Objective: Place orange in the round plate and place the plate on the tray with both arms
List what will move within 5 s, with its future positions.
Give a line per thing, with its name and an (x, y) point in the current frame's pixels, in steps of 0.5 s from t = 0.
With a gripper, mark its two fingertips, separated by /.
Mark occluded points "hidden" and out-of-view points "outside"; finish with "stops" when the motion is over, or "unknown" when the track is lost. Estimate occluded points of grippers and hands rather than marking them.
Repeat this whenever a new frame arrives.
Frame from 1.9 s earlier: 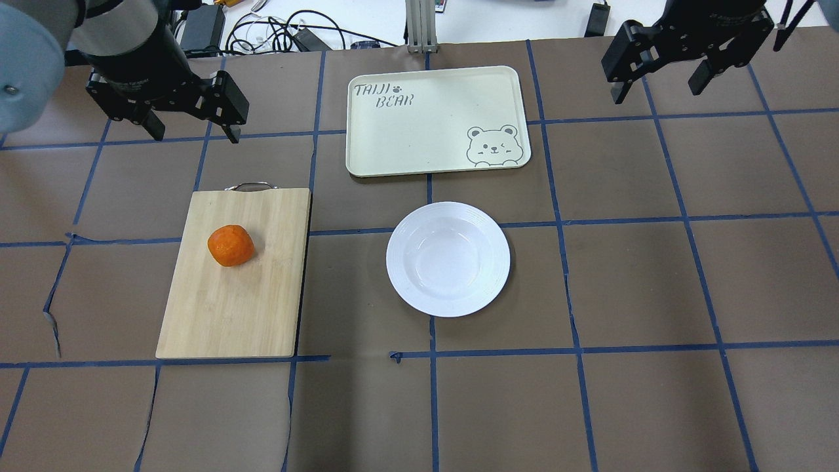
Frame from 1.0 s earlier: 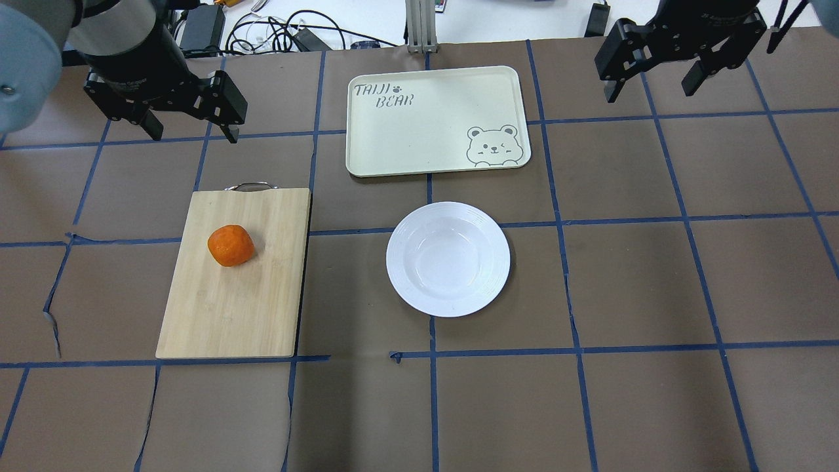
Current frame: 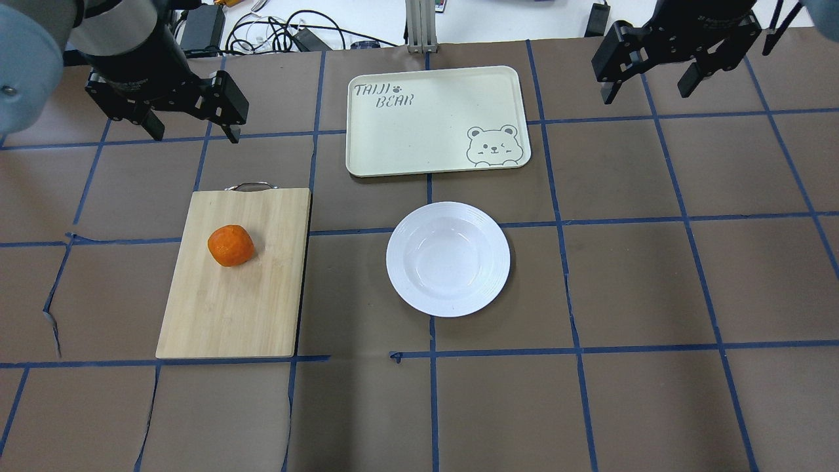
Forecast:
robot's left gripper: (163, 136)/(233, 138) (162, 136)/(232, 138) (162, 137)/(232, 138) (169, 138)/(238, 138) (176, 138)/(245, 136) (175, 138)/(244, 136) (170, 138)/(239, 136) (173, 144)/(240, 141) (169, 149)/(235, 145) (171, 171)/(230, 163) (188, 216)/(237, 201)
robot's right gripper: (608, 98)/(678, 93) (604, 94)/(673, 88) (583, 96)/(651, 88) (575, 111)/(642, 103) stops

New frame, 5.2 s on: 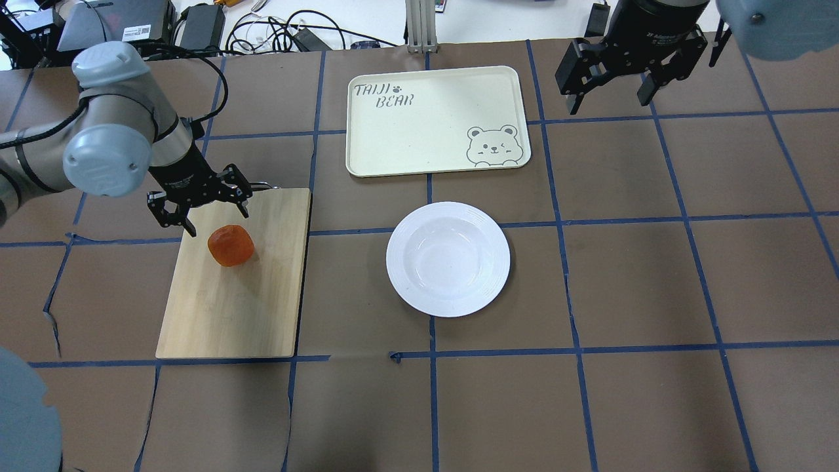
orange: (231, 245) (230, 240) (229, 232) (278, 221) (360, 240) (442, 259) (465, 264) stops
robot's left gripper: (198, 231)/(246, 214) (213, 254)/(258, 237) (219, 241)/(254, 229) (266, 218)/(302, 209) (378, 243)/(415, 239) (440, 264)/(475, 255) (429, 248)/(476, 235) (369, 186)/(424, 169) (283, 162)/(349, 151) (235, 149)/(301, 141) (219, 144)/(285, 137)
robot's right gripper: (573, 109)/(638, 102) (572, 117)/(636, 110) (571, 118)/(636, 110) (572, 115)/(636, 108) (573, 116)/(637, 108) (574, 116)/(638, 109) (572, 119)/(633, 116) (528, 163)/(577, 169) (478, 207)/(520, 221) (470, 226)/(510, 240) (468, 244)/(506, 256)

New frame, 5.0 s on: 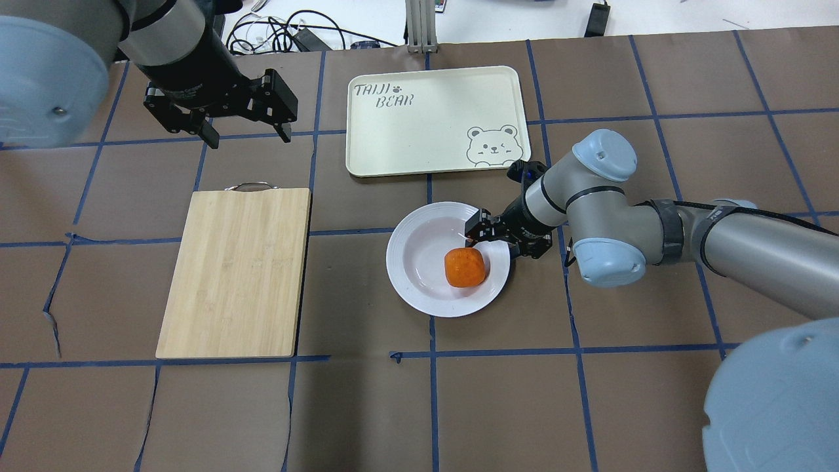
orange: (464, 267) (463, 263) (454, 255) (428, 204) (417, 164) (420, 134) (423, 104) (433, 107) (443, 112) stops
white round plate: (448, 260) (446, 257) (441, 253) (440, 213) (440, 175) (442, 139) (444, 103) (451, 107) (459, 113) stops
robot's right gripper: (468, 244)/(506, 256) (473, 248)/(492, 255) (473, 248)/(479, 251) (477, 223)/(480, 224) (475, 154)/(478, 155) (478, 100)/(480, 101) (477, 107)/(480, 109) (481, 120)/(484, 122) (513, 102)/(537, 111) (574, 88)/(620, 88) (581, 90)/(640, 81)

